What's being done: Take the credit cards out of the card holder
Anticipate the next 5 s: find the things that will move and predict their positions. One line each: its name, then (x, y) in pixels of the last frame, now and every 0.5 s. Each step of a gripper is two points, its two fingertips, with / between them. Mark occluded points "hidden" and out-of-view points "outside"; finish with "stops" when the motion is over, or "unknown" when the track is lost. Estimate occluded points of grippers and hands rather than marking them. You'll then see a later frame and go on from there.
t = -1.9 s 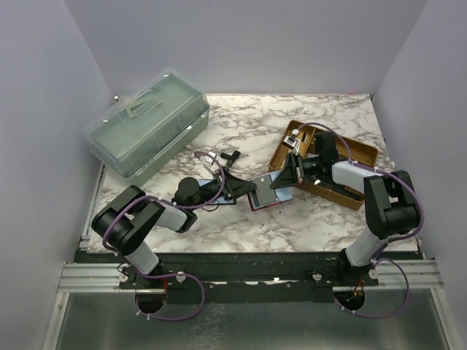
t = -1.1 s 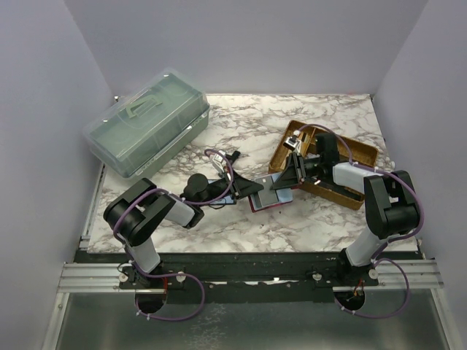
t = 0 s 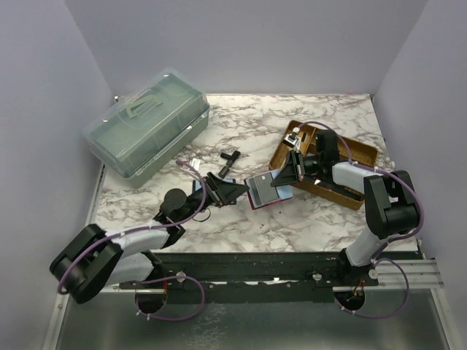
red card holder: (268, 190) (268, 185) (269, 181) (268, 179) (263, 179) (258, 179) (261, 176) stops
black credit card: (266, 188) (266, 183) (266, 179) (265, 177) (261, 178) (256, 178) (260, 175) stops
robot's left gripper: (243, 188)/(249, 186) (234, 197)/(243, 193) (249, 187)/(256, 184) (256, 186)/(259, 184) (260, 184)/(260, 184) (248, 186)/(248, 186) (252, 181)/(252, 181) (256, 180)/(256, 180) (258, 179)/(258, 179) (253, 182)/(253, 182) (250, 182)/(250, 182)
robot's right gripper: (271, 184)/(271, 184) (272, 175)/(272, 175) (272, 176)/(272, 176) (272, 173)/(272, 173) (274, 173)/(274, 173) (278, 171)/(278, 171) (275, 172)/(273, 173) (272, 173)/(270, 174) (270, 171)/(270, 171) (272, 175)/(272, 175) (276, 172)/(275, 173)

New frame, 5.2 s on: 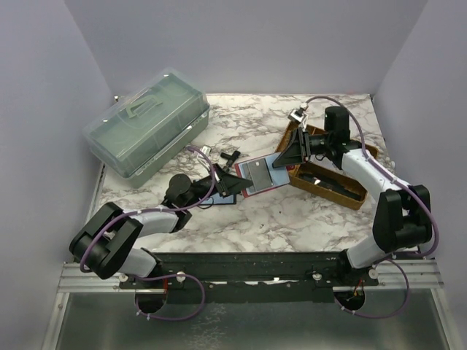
red card holder: (263, 175) (265, 175) (268, 176) (268, 177) (266, 181) (263, 181) (258, 177) (262, 180) (261, 195) (259, 212) (258, 210)
black credit card: (260, 174) (262, 175) (263, 176) (263, 177) (263, 180) (261, 180) (257, 177) (260, 179) (259, 194) (254, 211) (254, 209)
robot's left gripper: (252, 181)/(252, 181) (256, 182)/(256, 182) (259, 181)/(259, 181) (258, 182)/(258, 182) (257, 185)/(257, 185) (254, 187)/(254, 187) (248, 183)/(248, 183) (252, 184)/(252, 184) (252, 200)/(252, 200) (247, 215)/(247, 215) (246, 214)/(246, 214)
robot's right gripper: (275, 164)/(273, 165) (271, 164)/(270, 166) (268, 166)/(268, 167) (265, 169)/(267, 170) (268, 172)/(268, 172) (271, 174)/(271, 174) (276, 176)/(276, 176) (274, 168)/(273, 168) (272, 178)/(272, 179) (268, 195)/(270, 195) (260, 208)/(263, 208)

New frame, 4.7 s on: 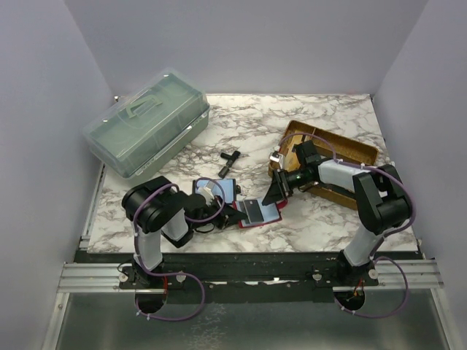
red card holder: (258, 212) (258, 208) (260, 191) (260, 185) (259, 181) (257, 176) (258, 169) (259, 172) (259, 173) stops
black credit card: (254, 211) (255, 207) (259, 191) (260, 185) (260, 181) (261, 175) (263, 168) (261, 171) stops
robot's left gripper: (246, 215)/(246, 215) (247, 212)/(247, 212) (251, 197)/(251, 197) (253, 190)/(253, 190) (251, 189)/(251, 189) (254, 181)/(254, 181) (256, 176)/(256, 176) (251, 179)/(251, 179) (249, 180)/(249, 180) (254, 182)/(254, 182) (252, 183)/(252, 183)
robot's right gripper: (262, 203)/(265, 203) (259, 204)/(262, 204) (266, 179)/(266, 177) (267, 181)/(267, 179) (268, 181)/(267, 179) (269, 179)/(267, 178) (269, 172)/(268, 172) (268, 174)/(268, 174) (269, 174)/(268, 174) (272, 171)/(270, 171) (273, 159)/(269, 157)

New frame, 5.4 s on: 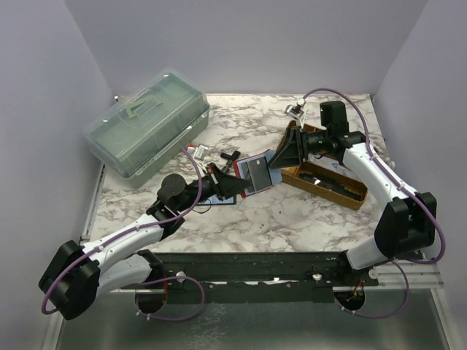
red card holder: (258, 174) (261, 172) (264, 171) (261, 171) (258, 171) (258, 171) (258, 170) (259, 169) (256, 167) (246, 169) (245, 176)
black credit card: (259, 174) (261, 172) (262, 172) (262, 172) (266, 170) (267, 169) (268, 167) (269, 165) (273, 162) (284, 153) (306, 146)
robot's left gripper: (251, 182)/(251, 182) (253, 180)/(253, 180) (255, 177)/(255, 177) (250, 180)/(250, 180) (247, 180)/(247, 180) (248, 180)/(248, 180) (250, 178)/(250, 178) (252, 176)/(252, 176) (250, 176)/(250, 176) (238, 174)/(238, 174) (236, 184)/(236, 184)
robot's right gripper: (271, 165)/(269, 163) (270, 166)/(268, 165) (269, 166)/(268, 166) (271, 166)/(271, 166) (275, 163)/(275, 163) (276, 165)/(275, 165) (276, 166)/(274, 167) (276, 165)/(273, 167) (275, 164)/(275, 164) (288, 155)/(288, 155) (313, 141)/(313, 141)

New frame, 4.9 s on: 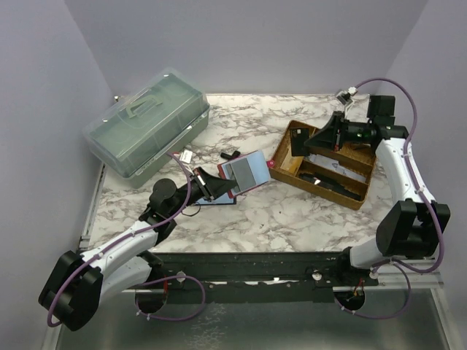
red card holder: (244, 174) (245, 183) (246, 187) (247, 188) (253, 190) (259, 192) (258, 188) (255, 186) (251, 184) (250, 188) (248, 192)
black credit card: (300, 142) (321, 161) (328, 178) (328, 180) (328, 181) (328, 181) (328, 181) hidden hidden (328, 181) (328, 181)
robot's left gripper: (236, 182)/(236, 182) (237, 190)/(237, 190) (237, 193)/(237, 193) (238, 193)/(238, 193) (241, 195)/(241, 195) (252, 198)/(252, 198) (254, 192)/(254, 192) (252, 190)/(252, 190) (246, 190)/(246, 190) (244, 192)/(244, 192) (241, 200)/(241, 200)
robot's right gripper: (305, 142)/(305, 142) (324, 162)/(324, 162) (331, 176)/(331, 175) (331, 164)/(333, 161) (301, 169)/(301, 164) (263, 192)/(264, 184) (255, 193)/(262, 184) (253, 197)/(261, 185) (256, 191)/(261, 186) (263, 186)/(264, 185) (265, 188)/(265, 188)

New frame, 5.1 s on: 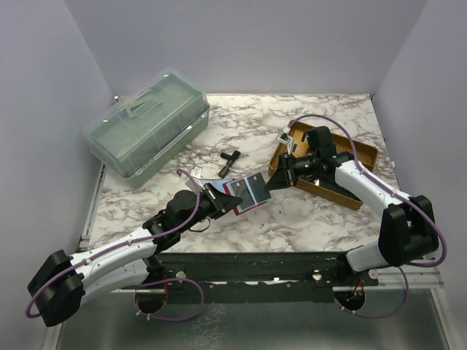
red card holder: (247, 193) (250, 194) (258, 193) (266, 192) (265, 195) (265, 199) (266, 199) (271, 197) (268, 198) stops
robot's left gripper: (241, 200)/(241, 200) (241, 201)/(241, 201) (234, 206)/(241, 202) (224, 200)/(232, 191) (240, 198)/(250, 192) (241, 195)/(250, 189) (245, 197)/(252, 190) (255, 196)/(260, 191) (256, 195)/(260, 191) (251, 193)/(256, 188) (256, 190)/(261, 185)
robot's right gripper: (265, 188)/(265, 188) (266, 186)/(266, 186) (272, 188)/(272, 188) (272, 189)/(272, 189) (272, 195)/(272, 195) stops

